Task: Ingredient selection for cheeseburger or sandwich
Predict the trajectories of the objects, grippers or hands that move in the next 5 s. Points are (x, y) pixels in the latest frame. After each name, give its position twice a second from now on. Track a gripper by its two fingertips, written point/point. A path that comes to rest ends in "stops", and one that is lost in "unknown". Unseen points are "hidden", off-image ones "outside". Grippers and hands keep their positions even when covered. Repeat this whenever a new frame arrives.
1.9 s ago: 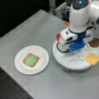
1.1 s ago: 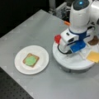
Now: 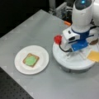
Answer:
gripper: (73, 50)/(86, 46) (75, 47)/(88, 44) (74, 46)/(89, 44) (69, 42)/(84, 42) (63, 40)/(77, 41) (61, 34)/(72, 34) (57, 29)/(67, 29) (53, 27)/(61, 27) (52, 30)/(58, 29) (53, 33)/(59, 31) (54, 34)/(61, 31)

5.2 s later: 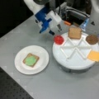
gripper: (55, 35)/(61, 32) (54, 36)/(60, 33) (55, 37)/(61, 33) (55, 37)/(60, 32) (55, 38)/(60, 33) (56, 39)/(60, 34) (56, 39)/(61, 35) (56, 40)/(61, 35) (57, 39)/(60, 36) (58, 38)/(58, 38) (57, 38)/(57, 38)

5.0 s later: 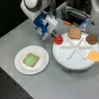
red tomato slice: (58, 39) (51, 39) (45, 38) (38, 40) (33, 46) (31, 49) (30, 52) (29, 54) (29, 55) (29, 56) (29, 57)
gripper: (57, 38)/(57, 38) (52, 34)/(52, 34) (44, 34)/(45, 34) (36, 37)/(37, 37) (32, 44)/(32, 44) (29, 46)/(29, 46) (28, 50)/(29, 50) (28, 53)/(29, 53) (27, 54)/(28, 54) (28, 55)/(28, 55) (28, 55)/(29, 55)

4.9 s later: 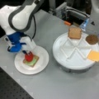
red tomato slice: (29, 57) (30, 57) (30, 57) (30, 57) (31, 58) (31, 58) (31, 58) (31, 58) (31, 58) (35, 60) (38, 61)
gripper: (28, 55)/(29, 55) (28, 55)/(29, 55) (29, 56)/(30, 56) (29, 56)/(30, 56) (29, 55)/(30, 55) (29, 55)/(30, 55) (30, 57)/(31, 57) (30, 57)/(31, 57) (30, 56)/(30, 56) (29, 56)/(31, 56) (27, 56)/(34, 56)

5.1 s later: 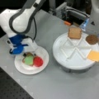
gripper: (26, 56)/(34, 56) (26, 55)/(34, 54) (28, 49)/(36, 48) (36, 45)/(43, 45) (48, 39)/(59, 41) (61, 38)/(73, 41) (69, 38)/(82, 42) (71, 40)/(84, 44) (71, 41)/(83, 46) (71, 42)/(84, 47) (71, 43)/(83, 48)

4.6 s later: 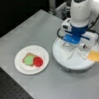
yellow cheese slice: (94, 56) (94, 56) (94, 56) (94, 56) (94, 56) (94, 56) (95, 55) (95, 54) (96, 51) (96, 48) (95, 46)
gripper: (71, 42)/(84, 47) (71, 43)/(83, 48) (71, 45)/(83, 50) (71, 45)/(83, 50) (70, 46)/(83, 51) (70, 46)/(83, 50) (69, 47)/(83, 49) (69, 47)/(82, 49) (68, 49)/(81, 49) (67, 50)/(80, 48) (68, 51)/(80, 48)

